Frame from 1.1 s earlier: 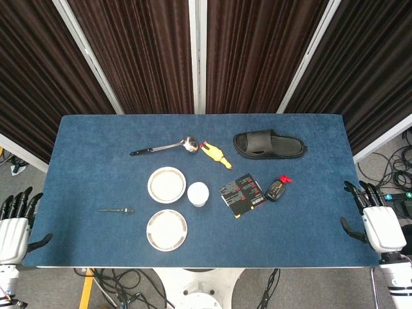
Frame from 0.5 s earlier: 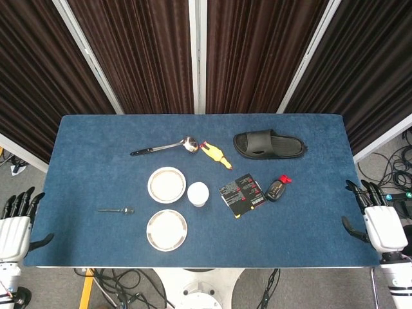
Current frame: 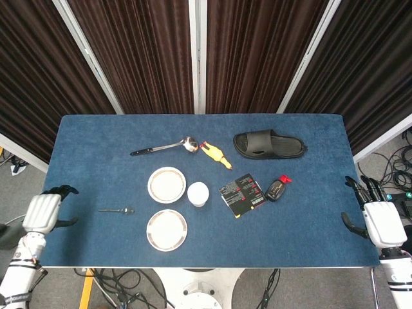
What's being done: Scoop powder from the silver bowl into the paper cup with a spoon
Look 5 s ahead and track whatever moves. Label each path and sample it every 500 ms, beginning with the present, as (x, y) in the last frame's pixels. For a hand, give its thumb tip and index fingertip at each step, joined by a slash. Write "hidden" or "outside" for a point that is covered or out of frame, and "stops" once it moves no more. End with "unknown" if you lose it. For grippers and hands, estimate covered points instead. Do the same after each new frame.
clear plastic spoon: (118, 211) (118, 211) (118, 211) (118, 211) (118, 209) (122, 196) (136, 178) (149, 176) (156, 180) (157, 183) (155, 184)
left robot hand: (77, 220)/(79, 192) (105, 214)/(105, 198) (111, 214)/(112, 205) (111, 214)/(111, 207) (109, 211)/(110, 206) (113, 198)/(114, 192) (127, 178)/(128, 173) (143, 175)/(145, 170) (151, 180)/(153, 175) (151, 183)/(154, 178) (148, 185)/(150, 180)
right robot hand: (342, 213)/(346, 176) (343, 212)/(348, 176) (343, 212)/(347, 176) (343, 213)/(347, 177) (343, 214)/(348, 178) (346, 213)/(350, 176) (349, 210)/(353, 173) (351, 210)/(355, 173) (352, 211)/(357, 175) stops

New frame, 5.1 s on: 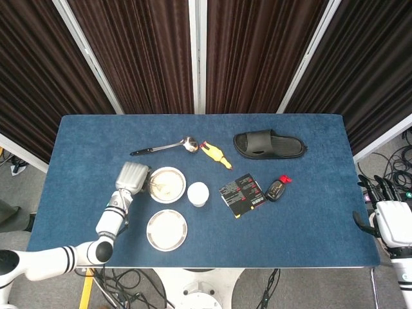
clear plastic spoon: (154, 185) (154, 181) (166, 178) (185, 182) (191, 185) (192, 186) (188, 185) (177, 199) (169, 219) (169, 225) (167, 225)
left robot hand: (147, 185)/(149, 180) (144, 181)/(147, 176) (159, 178)/(161, 172) (176, 181)/(179, 175) (185, 182)/(190, 175) (189, 180)/(196, 175) (184, 179)/(190, 173) (171, 195)/(177, 188) (165, 215)/(172, 208) (164, 218)/(174, 209) (160, 216)/(172, 203)
right robot hand: (354, 212)/(358, 175) (357, 208)/(363, 171) stops

